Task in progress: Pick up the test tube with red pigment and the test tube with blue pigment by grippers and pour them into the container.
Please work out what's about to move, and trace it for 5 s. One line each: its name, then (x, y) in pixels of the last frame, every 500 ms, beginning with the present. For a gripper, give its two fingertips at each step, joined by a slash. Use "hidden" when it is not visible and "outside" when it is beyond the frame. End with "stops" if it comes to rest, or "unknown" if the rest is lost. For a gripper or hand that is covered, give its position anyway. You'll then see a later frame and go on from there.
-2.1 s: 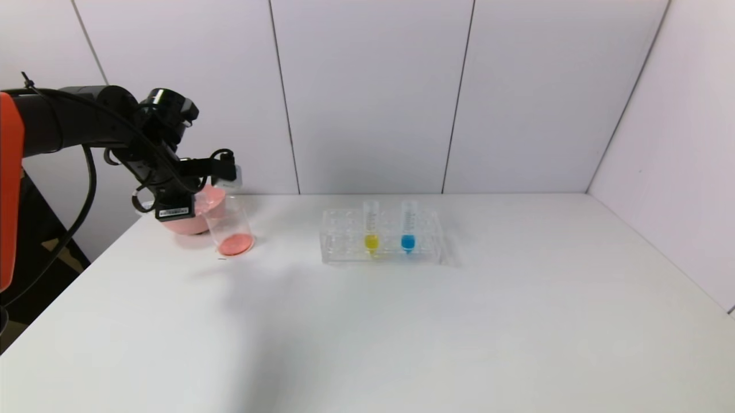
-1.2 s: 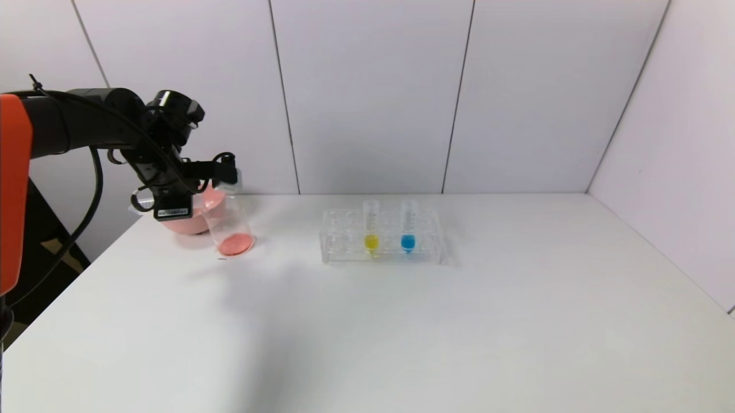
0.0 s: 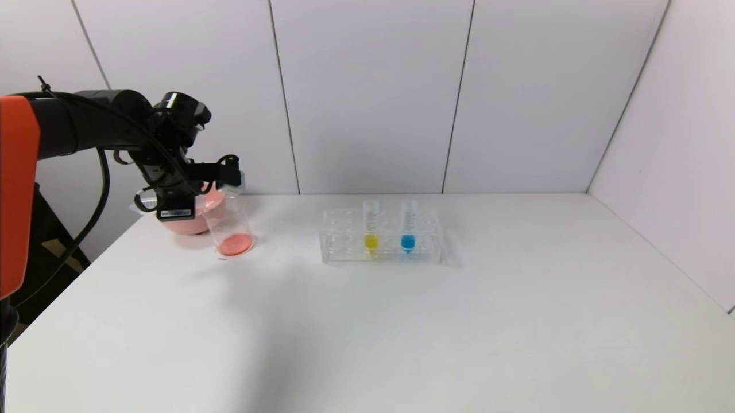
clear test tube emptied of red pigment: (175, 201) (170, 184) (167, 160) (177, 134) (191, 131) (199, 161) (192, 173) (183, 185) (177, 187) (192, 206) (195, 210)
robot's left gripper: (186, 200)/(186, 211) (182, 179)/(187, 189) (170, 150)/(181, 157) (178, 120)/(191, 122) (192, 123)/(203, 124) (200, 150)/(211, 151) (186, 167)/(197, 167) (182, 175)/(192, 175) (175, 177)/(186, 177) (163, 173)/(195, 173) (155, 162)/(201, 163)

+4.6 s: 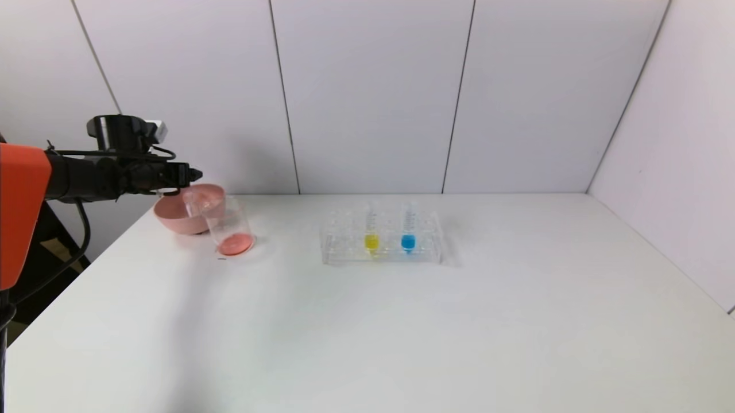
robot's left gripper: (160, 173)/(197, 173) (154, 161)/(200, 162) (156, 145)/(207, 147) (175, 146)/(228, 148) (188, 150)/(242, 155) (206, 152)/(261, 160) (250, 165)/(304, 181) (297, 190)/(352, 214) (342, 213)/(396, 238) (362, 222)/(412, 244) (376, 218)/(424, 237)

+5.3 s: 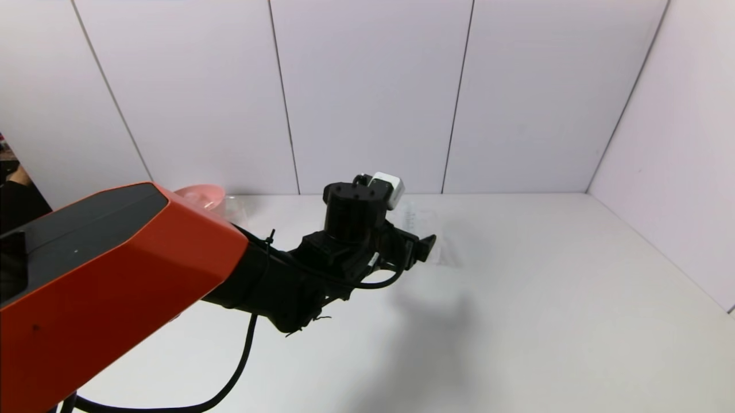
robot's left gripper: (382, 218)/(430, 236) (388, 215)/(434, 231) (395, 208)/(440, 222) (394, 209)/(438, 222) (390, 208)/(433, 220) (388, 207)/(427, 219) (402, 211)/(413, 214) (402, 209)/(412, 212) (403, 200)/(413, 203) (404, 187)/(414, 190) (404, 173)/(415, 175)

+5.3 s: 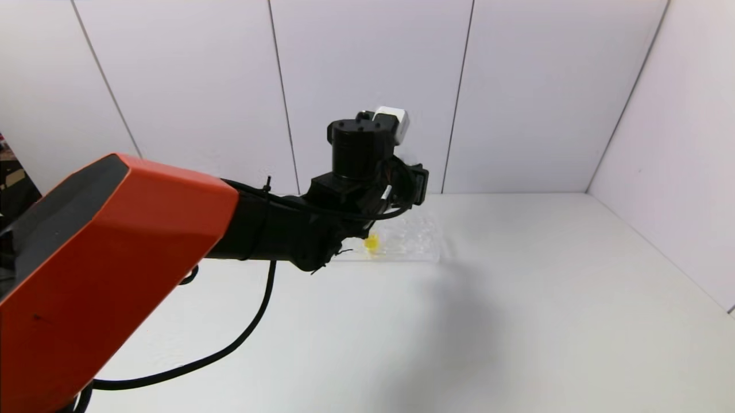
test tube with blue pigment: hidden (377, 149) (325, 133) (272, 133) (219, 137) (167, 141) (152, 144) (140, 148) (149, 154) (159, 156) (163, 157)
robot's left gripper: (404, 163)/(415, 166) (373, 132)/(386, 135) (320, 114)/(333, 116) (251, 118)/(264, 119) (205, 117)/(219, 117) (152, 125)/(167, 125) (128, 131)/(142, 130) (120, 133)/(134, 133) (135, 137)/(148, 137) (151, 140)/(162, 142) (161, 141)/(171, 147)

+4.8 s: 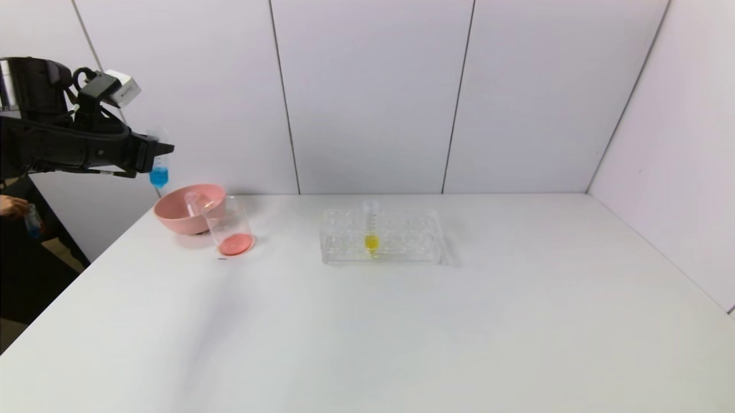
test tube with blue pigment: (158, 158) (171, 156) (176, 155) (176, 154) (177, 157) (173, 174) (166, 189) (165, 195) (165, 198) stops
robot's left gripper: (156, 142)/(167, 146) (169, 140)/(178, 147) (179, 140)/(186, 148) (180, 144)/(185, 154) (181, 147)/(185, 158) (181, 165)/(182, 176) (176, 180)/(175, 191) (175, 187)/(173, 198) (177, 191)/(176, 202) stops

